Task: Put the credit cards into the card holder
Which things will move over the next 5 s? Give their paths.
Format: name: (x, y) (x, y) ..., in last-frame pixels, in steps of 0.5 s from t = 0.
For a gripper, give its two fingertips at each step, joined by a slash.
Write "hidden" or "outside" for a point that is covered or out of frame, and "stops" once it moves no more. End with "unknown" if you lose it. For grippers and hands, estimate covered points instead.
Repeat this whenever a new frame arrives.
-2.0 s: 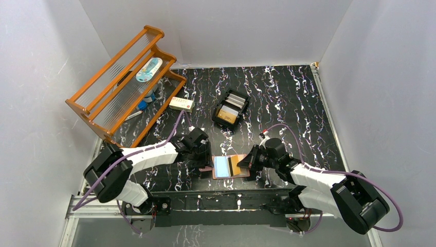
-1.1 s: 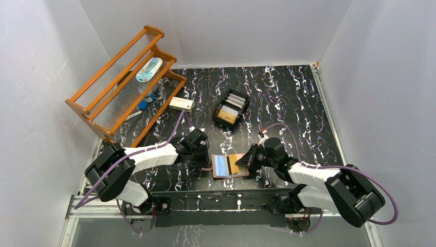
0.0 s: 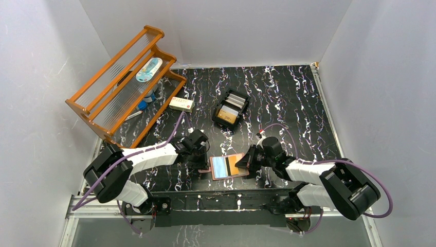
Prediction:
orange credit card with black stripe: (235, 165) (234, 165) (235, 165) (235, 166) (235, 166) (233, 166) (231, 166) (228, 167) (225, 167) (223, 168) (221, 168)
robot's left gripper: (206, 168)/(208, 168) (206, 168)/(209, 167) (211, 159)/(217, 158) (210, 166)/(212, 166) stops
robot's right gripper: (236, 164)/(236, 164) (235, 165)/(235, 165) (235, 165)/(235, 165) (236, 165)/(236, 165) (237, 165)/(237, 165) (233, 164)/(233, 164) (232, 166)/(232, 166) (227, 166)/(227, 166) (228, 163)/(231, 164) (225, 166)/(228, 167) (224, 167)/(226, 167)

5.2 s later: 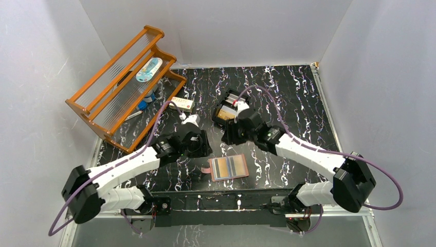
robot's left gripper: (202, 151)/(211, 151) (187, 140)/(207, 142) (175, 139)/(196, 142) (172, 138)/(193, 141) (172, 138)/(193, 140) (172, 139)/(194, 141) (177, 149)/(198, 148) (180, 148)/(199, 143) (181, 148)/(200, 144) stops
robot's right gripper: (222, 138)/(230, 137) (228, 112)/(236, 106) (227, 117)/(234, 109) (231, 110)/(232, 109) (230, 110)/(230, 110) (226, 115)/(226, 115) (219, 116)/(222, 115) (223, 119)/(232, 110) (224, 116)/(228, 111) (225, 113)/(228, 110) (226, 113)/(229, 110)

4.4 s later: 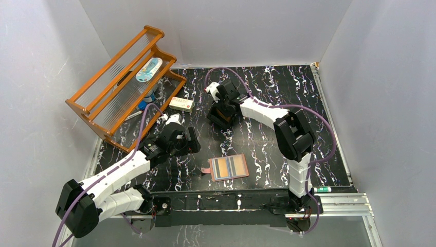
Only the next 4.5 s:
robot's right gripper: (225, 113)/(227, 110) (226, 113)/(229, 110) (227, 113)/(230, 110) (228, 114)/(231, 112) (229, 114)/(233, 111) (230, 113)/(234, 110) (232, 111)/(232, 111) (226, 114)/(234, 105) (226, 116)/(231, 110) (230, 110)/(230, 110)

